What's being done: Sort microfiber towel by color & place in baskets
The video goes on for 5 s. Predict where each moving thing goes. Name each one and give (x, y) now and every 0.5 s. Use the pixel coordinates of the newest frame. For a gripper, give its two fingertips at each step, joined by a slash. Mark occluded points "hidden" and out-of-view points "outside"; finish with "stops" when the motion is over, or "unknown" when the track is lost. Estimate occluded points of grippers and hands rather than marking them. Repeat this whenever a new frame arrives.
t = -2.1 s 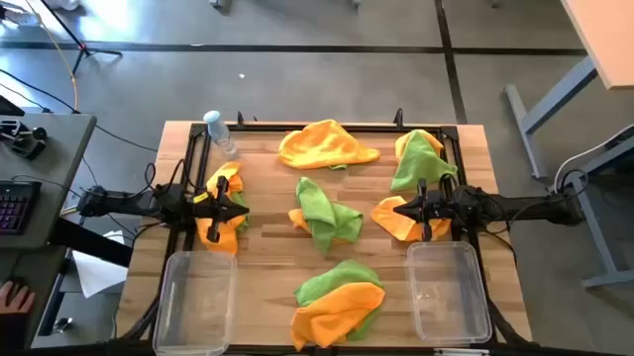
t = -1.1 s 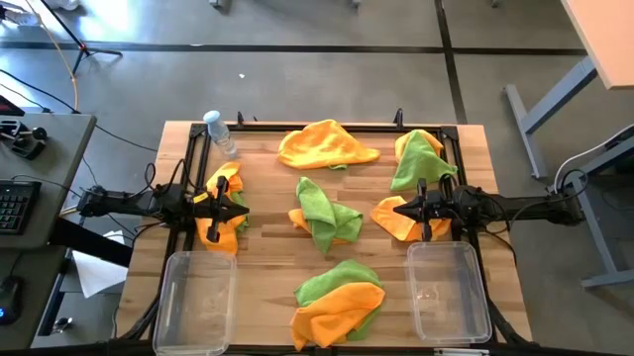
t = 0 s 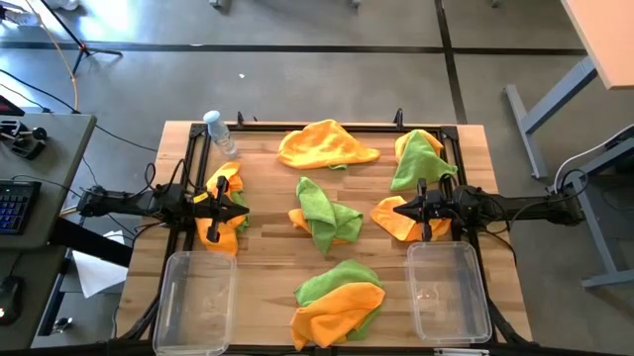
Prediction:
green microfiber towel: (327, 215) (327, 215) (327, 215) (327, 215) (327, 215) (327, 215) (328, 215) (329, 215) (329, 213) (313, 211) (271, 215)
robot's left gripper: (249, 211)/(249, 212) (246, 207)/(246, 207) (243, 188)/(243, 188) (262, 183)/(262, 183) (316, 184)/(316, 184) (336, 192)/(336, 199) (326, 206)/(325, 215) (323, 205)/(323, 206) (315, 190)/(315, 190) (279, 181)/(279, 181) (236, 186)/(236, 186)

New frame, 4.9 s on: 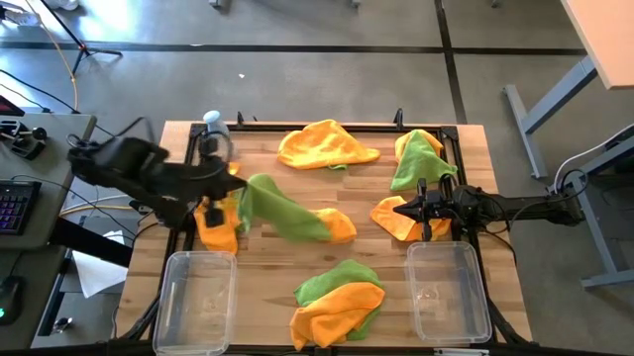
green microfiber towel: (279, 211) (240, 235) (239, 242) (243, 243) (242, 243) (242, 243) (241, 243) (241, 233) (241, 219) (222, 251) (201, 276)
robot's left gripper: (244, 183)/(244, 183) (210, 201)/(210, 201) (208, 198)/(208, 198) (250, 211)/(250, 211) (275, 228)/(276, 234) (257, 231)/(258, 244) (255, 236)/(255, 246) (266, 227)/(266, 227) (239, 207)/(239, 207) (205, 239)/(205, 239) (180, 293)/(180, 293)

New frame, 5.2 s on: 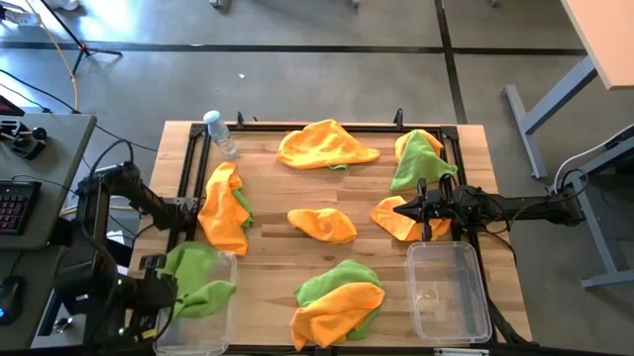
green microfiber towel: (194, 282) (197, 288) (200, 293) (201, 298) (201, 301) (201, 301) (203, 302) stops
robot's left gripper: (169, 304)/(169, 304) (179, 312)/(179, 312) (189, 294)/(189, 295) (195, 290)/(194, 301) (195, 286)/(193, 299) (202, 294)/(202, 294) (203, 297)/(203, 297) (209, 298)/(209, 298) (209, 299)/(209, 299) (198, 297)/(198, 297) (213, 261)/(213, 261)

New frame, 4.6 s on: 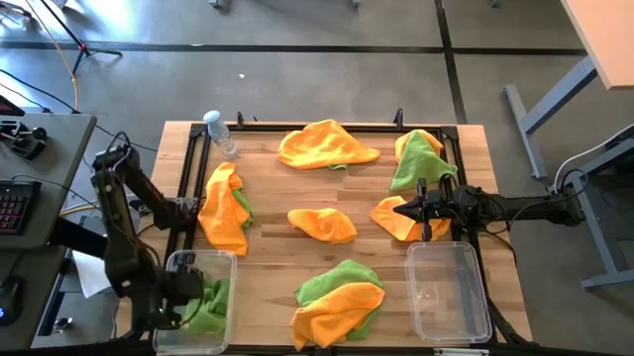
orange microfiber towel: (410, 219) (410, 219) (410, 219) (410, 219) (410, 219) (410, 219) (410, 219) (410, 219) (408, 208) (404, 191) (400, 173)
robot's left gripper: (199, 296)/(199, 296) (220, 251)/(220, 251) (270, 212)/(270, 212) (301, 195)/(301, 195) (311, 202)/(311, 202) (298, 199)/(298, 199) (285, 195)/(285, 195) (284, 203)/(284, 203) stops
robot's right gripper: (393, 210)/(393, 210) (393, 210)/(393, 210) (393, 210)/(393, 210) (393, 210)/(393, 210) (395, 203)/(395, 203) (389, 187)/(389, 187) (406, 197)/(406, 197) (409, 212)/(421, 209) (411, 221)/(418, 220) (413, 200)/(414, 200) (406, 168)/(406, 168)

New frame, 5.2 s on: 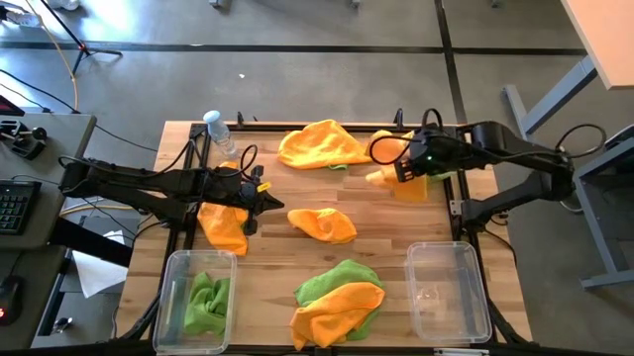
orange microfiber towel: (398, 166) (422, 211) (446, 255) (470, 300) (456, 294) (443, 289) (440, 287) stops
robot's right gripper: (407, 166)/(407, 166) (416, 202)/(416, 202) (463, 266)/(463, 266) (483, 292)/(483, 292) (467, 292)/(467, 292) (439, 295)/(439, 295) (438, 293)/(438, 292) (441, 298)/(440, 291) (443, 286)/(442, 278) (422, 253)/(422, 253) (429, 197)/(429, 197)

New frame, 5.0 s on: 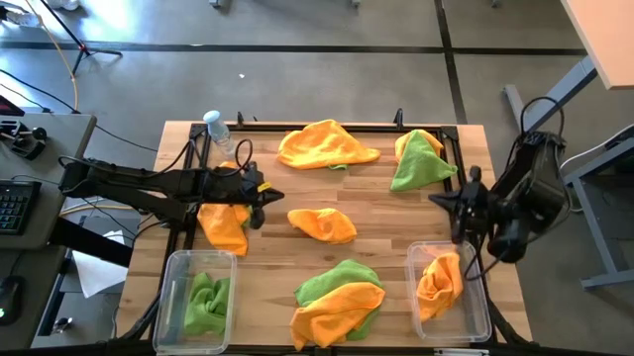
orange microfiber towel: (325, 146) (325, 146) (325, 146) (325, 147) (326, 148) (322, 144) (314, 133) (334, 149) (361, 194) (365, 191) (366, 197)
robot's left gripper: (284, 195)/(284, 195) (295, 170)/(296, 172) (320, 139)/(323, 145) (308, 150)/(311, 153) (303, 162)/(306, 166) (303, 161)/(303, 161) (306, 122)/(306, 122) (324, 132)/(324, 132) (361, 175)/(361, 175) (370, 179)/(370, 179) (365, 178)/(368, 182)
robot's right gripper: (429, 197)/(429, 197) (407, 202)/(407, 202) (393, 190)/(393, 190) (389, 182)/(389, 182) (390, 178)/(390, 178) (392, 171)/(392, 171) (394, 169)/(394, 169) (388, 175)/(391, 169) (362, 186)/(368, 169) (357, 187)/(359, 180) (360, 187)/(361, 184)

